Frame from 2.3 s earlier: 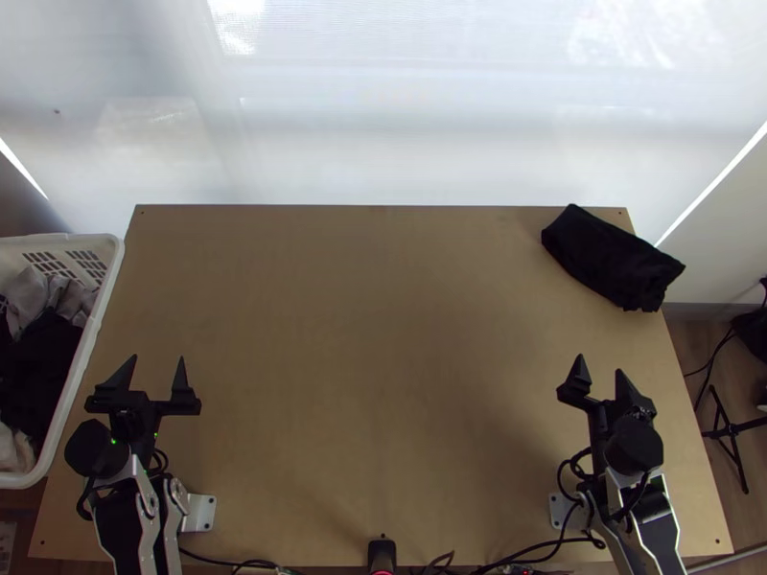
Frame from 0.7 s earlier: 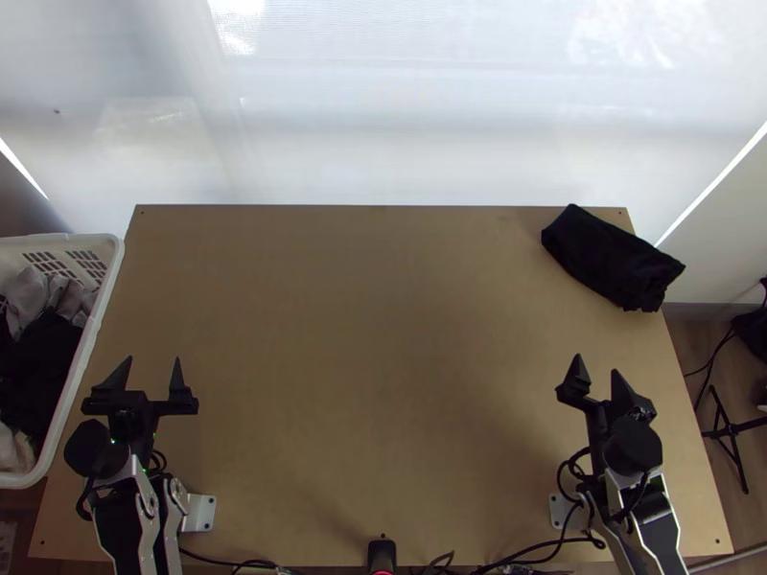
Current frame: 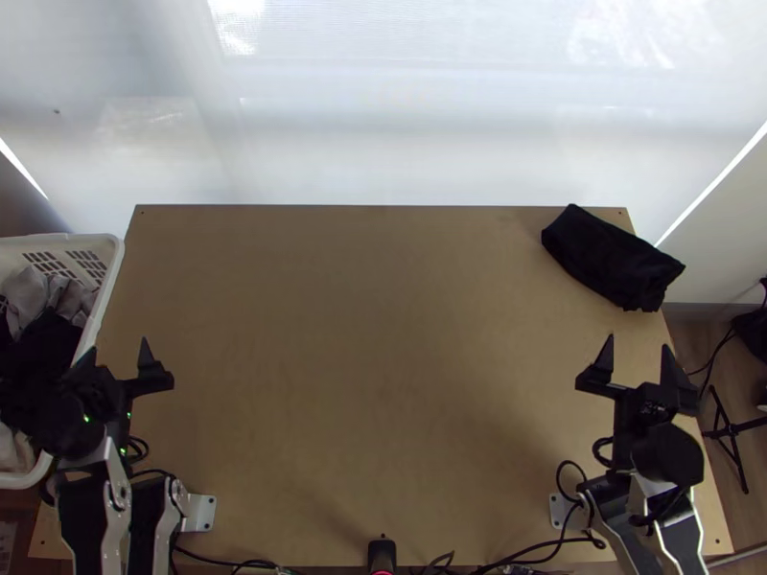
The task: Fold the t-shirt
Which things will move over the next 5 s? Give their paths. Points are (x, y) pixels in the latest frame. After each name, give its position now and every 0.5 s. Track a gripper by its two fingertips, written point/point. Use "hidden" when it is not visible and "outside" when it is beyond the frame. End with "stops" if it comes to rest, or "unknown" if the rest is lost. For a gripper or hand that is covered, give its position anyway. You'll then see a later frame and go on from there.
black t-shirt with embroidery: (36, 377) (36, 377) (36, 377) (36, 377) (36, 377) (36, 377) (31, 379) (23, 382) (85, 371) (195, 352) (306, 332)
robot's left gripper: (98, 347)/(150, 340) (42, 341)/(89, 311) outside/(23, 312) outside/(17, 322) outside/(35, 328) (22, 345)/(32, 338) (6, 338)/(6, 338) outside outside (208, 148)/(208, 148) (420, 257)/(420, 257)
robot's right gripper: (606, 331)/(664, 342) (596, 291)/(658, 292) (558, 268)/(614, 273) (573, 254)/(632, 247) (572, 269)/(630, 258) (574, 283)/(631, 272) (575, 284)/(632, 274) (570, 282)/(628, 269) (572, 292)/(632, 277) (582, 295)/(644, 280) (592, 297)/(654, 285)

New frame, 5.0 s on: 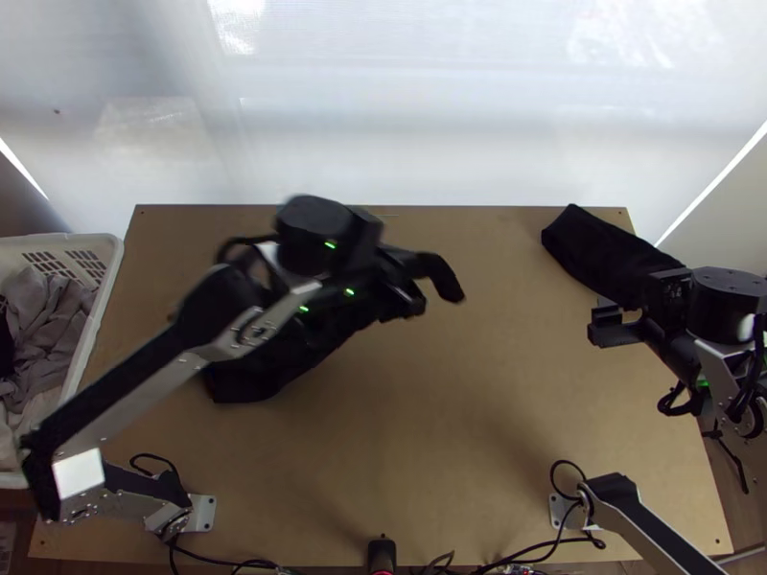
black t-shirt with embroidery: (306, 332) (340, 358) (355, 371) (355, 371) (355, 371) (355, 371) (351, 367) (345, 359) (339, 351) stops
robot's left gripper: (420, 257)/(420, 257) (497, 364)/(507, 377) (432, 292)/(464, 325) (288, 268)/(326, 286) (218, 296)/(256, 305) (218, 317)/(245, 323) (242, 315)/(242, 315) (239, 260)/(239, 260) (238, 232)/(238, 232) (237, 235)/(237, 235) (232, 240)/(232, 240)
robot's right gripper: (592, 297)/(654, 285) (596, 309)/(656, 298) (572, 309)/(627, 297) (499, 325)/(541, 306) (484, 330)/(525, 310) (489, 335)/(530, 315) (488, 344)/(528, 322) (470, 341)/(508, 315) (468, 390)/(500, 360) (452, 399)/(479, 369) (457, 380)/(462, 374)

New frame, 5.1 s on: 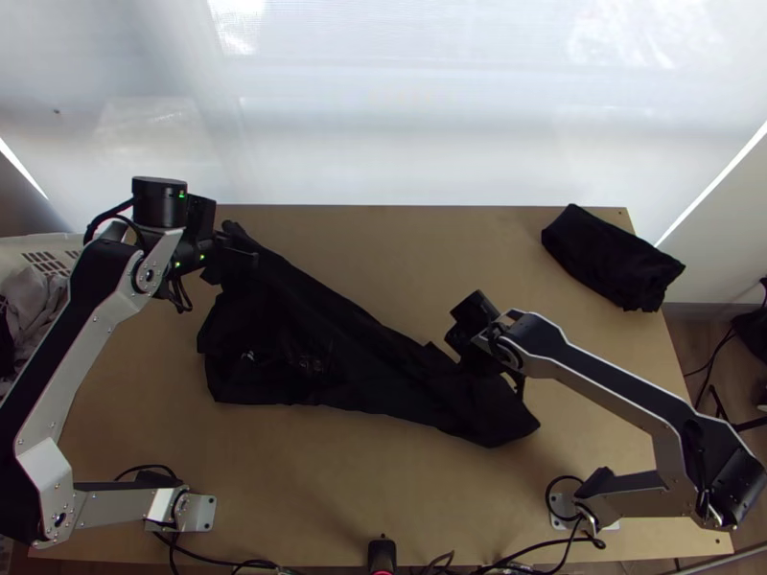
black t-shirt with embroidery: (339, 351) (316, 310) (331, 239) (336, 242) (355, 306) (352, 320) (342, 319) stops
robot's left gripper: (231, 241)/(231, 241) (200, 221)/(200, 221) (114, 132)/(114, 132) (19, 108)/(19, 108) (99, 181)/(99, 181) (137, 220)/(137, 220) (174, 250)/(174, 250) (189, 282)/(189, 282) (167, 299)/(211, 304) (161, 311)/(207, 316) (160, 318)/(205, 324)
robot's right gripper: (459, 373)/(461, 371) (492, 288)/(492, 288) (568, 172)/(569, 172) (648, 172)/(649, 172) (647, 176)/(647, 176) (520, 162)/(521, 162) (460, 216)/(499, 198) (438, 295)/(475, 269) (400, 359)/(430, 322) (388, 414)/(406, 372) (376, 438)/(387, 399)

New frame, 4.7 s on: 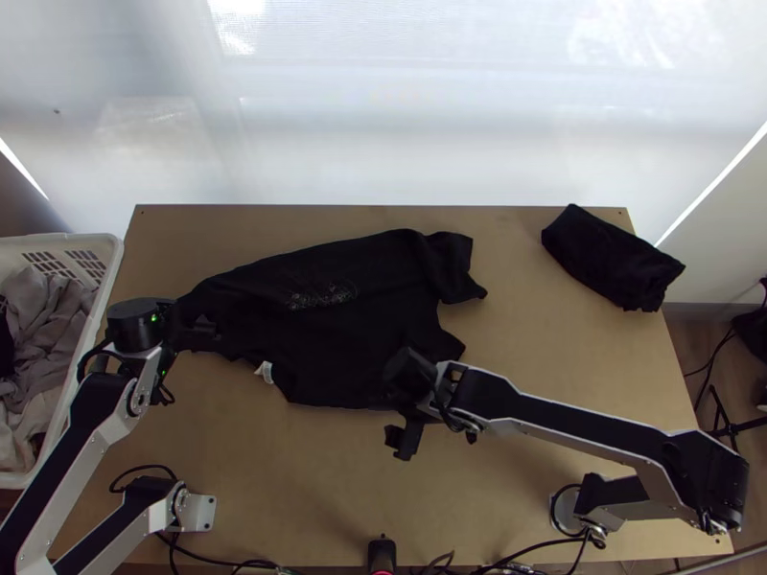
black t-shirt with embroidery: (338, 319) (338, 319) (338, 319) (338, 319) (338, 317) (334, 304) (339, 298) (374, 323) (412, 349) (428, 348) (428, 347)
robot's left gripper: (161, 313)/(207, 319) (159, 320)/(205, 326) (164, 329)/(209, 334) (163, 331)/(208, 336) (163, 331)/(208, 336) (171, 328)/(215, 336) (186, 312)/(229, 325) (213, 257)/(256, 272) (262, 229)/(301, 248) (304, 234)/(339, 252) (355, 247)/(381, 263)
robot's right gripper: (384, 431)/(397, 389) (373, 429)/(384, 392) (371, 410)/(385, 375) (370, 413)/(382, 379) (374, 396)/(375, 394) (370, 328)/(370, 328) (388, 266)/(388, 265) (491, 334)/(491, 334) (598, 386)/(598, 386) (612, 361)/(612, 361) (607, 354)/(607, 354)

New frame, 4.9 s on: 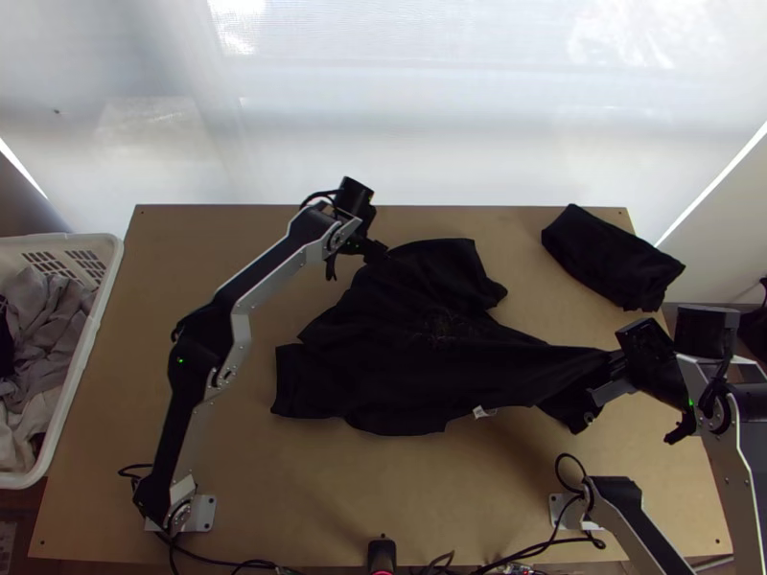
black t-shirt with embroidery: (428, 347) (428, 346) (423, 336) (398, 290) (372, 243) (365, 263) (377, 334) (374, 333) (367, 329) stops
robot's left gripper: (350, 240)/(376, 256) (362, 263)/(386, 279) (377, 278)/(377, 278) (317, 214)/(317, 214) (193, 139)/(193, 139) (133, 217)/(133, 217) (211, 280)/(211, 280) (261, 229)/(261, 229) (271, 240)/(287, 245) (226, 244)/(264, 252) (182, 281)/(225, 286)
robot's right gripper: (607, 355)/(607, 354) (605, 352)/(605, 352) (604, 340)/(604, 340) (597, 286)/(597, 286) (587, 184)/(587, 184) (627, 177)/(628, 176) (586, 213)/(586, 213) (499, 215)/(499, 215) (474, 227)/(494, 215) (452, 233)/(491, 211) (441, 244)/(477, 220)

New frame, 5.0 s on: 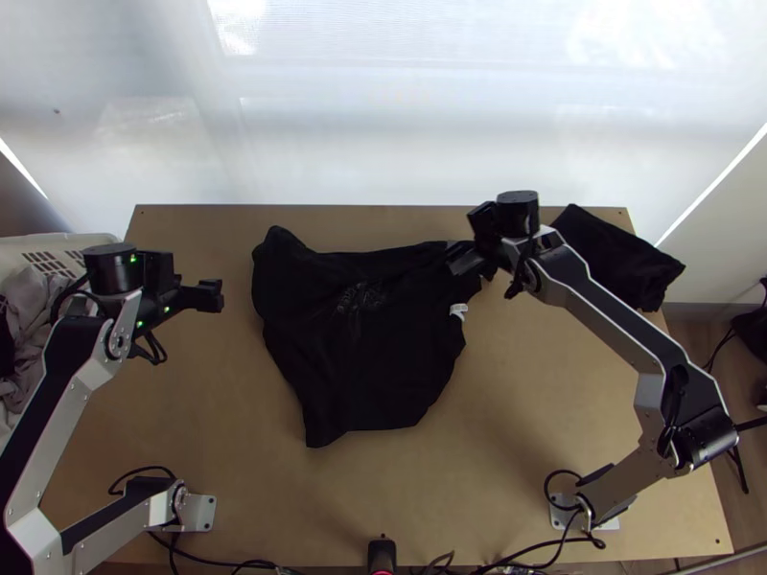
black t-shirt with embroidery: (362, 326) (362, 326) (362, 326) (367, 316) (372, 307) (379, 296) (389, 290) (393, 285) (395, 283) (400, 274) (407, 261)
robot's left gripper: (182, 281)/(225, 286) (181, 307)/(223, 312) (186, 330)/(227, 336) (186, 335)/(227, 341) (189, 333)/(230, 341) (221, 332)/(259, 346) (258, 319)/(291, 336) (257, 313)/(289, 328) (271, 322)/(279, 326) (262, 302)/(262, 302) (196, 230)/(196, 230)
robot's right gripper: (441, 244)/(477, 220) (365, 359)/(384, 318) (323, 455)/(327, 407) (317, 458)/(319, 432) (324, 390)/(324, 390) (404, 281)/(404, 280) (480, 239)/(480, 239) (495, 235)/(495, 235) (492, 233)/(492, 233) (497, 220)/(497, 220) (533, 162)/(533, 162)

